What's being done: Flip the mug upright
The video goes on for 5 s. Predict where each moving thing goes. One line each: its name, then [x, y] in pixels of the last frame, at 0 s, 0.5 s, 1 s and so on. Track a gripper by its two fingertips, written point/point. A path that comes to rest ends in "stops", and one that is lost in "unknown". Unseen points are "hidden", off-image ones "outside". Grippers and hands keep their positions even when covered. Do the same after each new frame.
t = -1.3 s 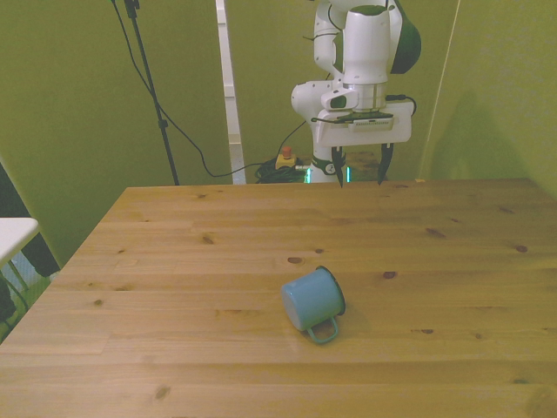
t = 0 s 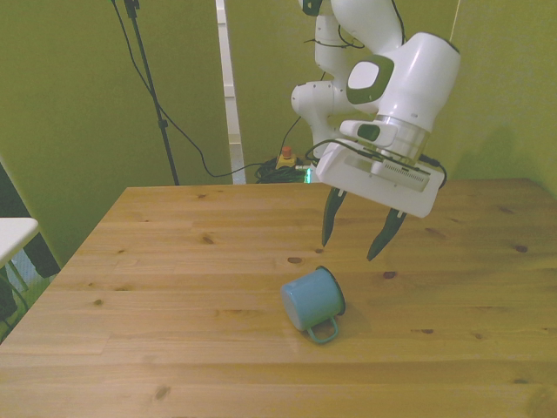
blue enamel mug: [313, 301] [313, 301] [313, 301] [313, 302] [312, 304] [312, 307] [305, 310] [297, 313] [333, 264] [422, 219] [427, 239]
gripper: [325, 244]/[367, 257] [309, 249]/[348, 270] [298, 247]/[333, 273] [297, 263]/[331, 290] [289, 271]/[324, 300] [283, 278]/[312, 303] [289, 285]/[306, 299] [293, 285]/[300, 291] [320, 236]/[320, 236] [397, 204]/[397, 204] [409, 246]/[409, 246]

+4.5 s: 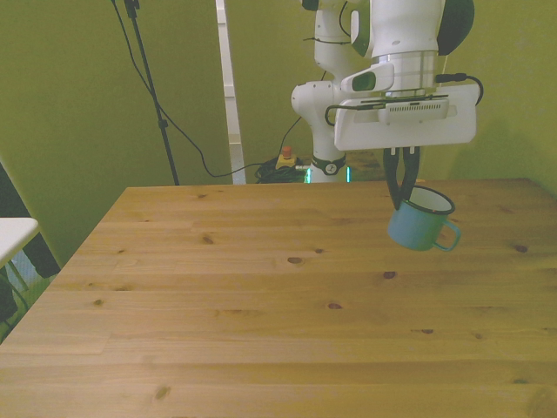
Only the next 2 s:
blue enamel mug: [422, 219] [427, 239] [431, 258] [436, 278] [436, 278]
gripper: [397, 204]/[397, 204] [409, 246]/[409, 246] [413, 266]/[413, 266] [412, 268]/[412, 268] [401, 247]/[417, 245]

